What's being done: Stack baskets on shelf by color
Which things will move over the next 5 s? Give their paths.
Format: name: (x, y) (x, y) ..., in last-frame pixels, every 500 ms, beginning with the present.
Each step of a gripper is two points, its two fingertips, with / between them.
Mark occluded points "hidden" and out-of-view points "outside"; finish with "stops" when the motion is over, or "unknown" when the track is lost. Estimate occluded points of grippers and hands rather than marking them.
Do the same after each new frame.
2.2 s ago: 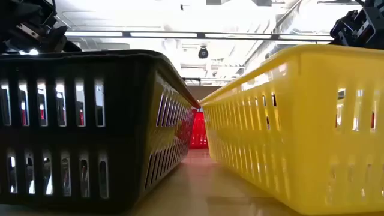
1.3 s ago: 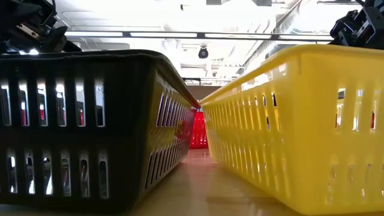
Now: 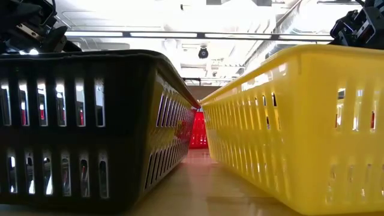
robot's right gripper: (302, 59)/(300, 64) (302, 60)/(300, 64) (301, 51)/(299, 56) (302, 17)/(300, 22) outside outside outside outside outside outside outside

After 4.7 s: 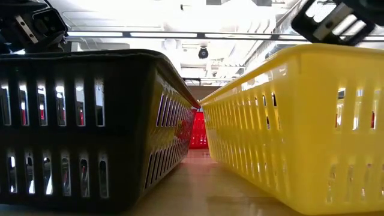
yellow plastic basket: (306, 126) (306, 126) (313, 117) (316, 126) (302, 94) (273, 52) (224, 16) (210, 9) (202, 5) (229, 22) (248, 19)
robot's left gripper: (62, 33)/(48, 10) (62, 33)/(48, 10) (62, 33)/(48, 10) (62, 34)/(48, 10) (62, 34)/(48, 10) (63, 33)/(47, 10) (63, 33)/(47, 10) (63, 33)/(47, 10) (63, 33)/(47, 10) (63, 34)/(48, 10) (81, 42)/(71, 21)
robot's right gripper: outside outside outside outside outside outside outside outside (202, 0)/(202, 0) (236, 18)/(236, 18) (257, 19)/(257, 19)

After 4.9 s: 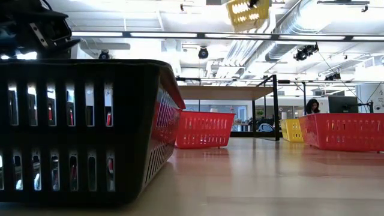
yellow plastic basket: (248, 14) (248, 38) (247, 61) (247, 71) (246, 75) stops
robot's left gripper: (80, 42)/(69, 21) (85, 45)/(76, 24) (90, 47)/(82, 28) (93, 50)/(87, 31) (93, 50)/(87, 31) (93, 50)/(87, 31) (93, 50)/(87, 31) (94, 50)/(88, 32) (94, 50)/(88, 32) (91, 19)/outside outside
robot's right gripper: (252, 10)/(252, 10) (259, 34)/(259, 34) (252, 59)/(252, 59) (252, 73)/(252, 73) (251, 73)/(251, 73) (252, 74)/(252, 74) (253, 74)/(252, 74) (251, 68)/(251, 67) (255, 68)/(254, 69) (253, 44)/(254, 45) (248, 26)/(249, 28)

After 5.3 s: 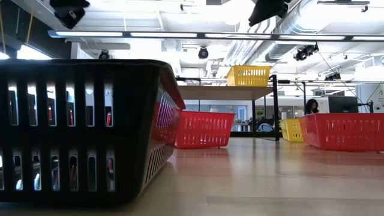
red plastic basket: (83, 137) (83, 137) (83, 137) (83, 137) (85, 118) (87, 100) (109, 77) (136, 52) (158, 38) (162, 64) (159, 58)
robot's left gripper: (90, 7)/outside (80, 59)/(69, 49) (63, 87)/(45, 81) (58, 117)/(40, 116) (47, 130)/(39, 130) (52, 100)/(52, 99) (110, 21)/(110, 21) (148, 12)/(148, 12) (158, 40)/(158, 40) (157, 64)/(157, 64) (158, 57)/(158, 57)

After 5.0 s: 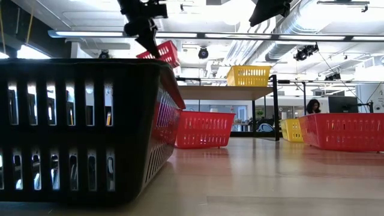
red plastic basket: (159, 58) (158, 63) (158, 68) (157, 72) (157, 75) stops
robot's left gripper: (158, 57)/(158, 57) (158, 63)/(158, 63) (154, 71)/(154, 71) (154, 71)/(154, 71) (154, 71)/(154, 71) (154, 71)/(154, 71) (154, 70)/(154, 70) (154, 50)/(153, 49) (144, 21)/(142, 16) (133, 5)/outside outside
robot's right gripper: (249, 22)/(250, 25) (249, 25)/(250, 27) (249, 25)/(250, 27) (249, 25)/(250, 27) (249, 25)/(250, 27) (249, 25)/(250, 27) (249, 24)/(250, 27) (247, 19)/(249, 22) outside outside outside

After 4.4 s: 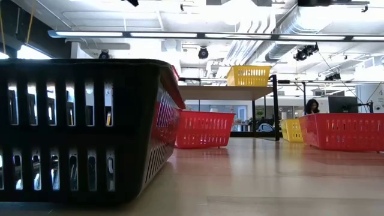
black plastic basket: hidden hidden hidden hidden hidden hidden (364, 48) (246, 24) (205, 25) (201, 32) (204, 54)
robot's left gripper: (136, 6)/outside outside outside outside outside outside (131, 2)/outside (133, 8)/(133, 2) (133, 12)/(134, 7) (132, 16)/(135, 12) (132, 20)/(135, 16)
robot's right gripper: outside outside outside outside outside outside outside outside (214, 0)/(214, 0) (209, 28)/(209, 28) (211, 54)/(211, 54)

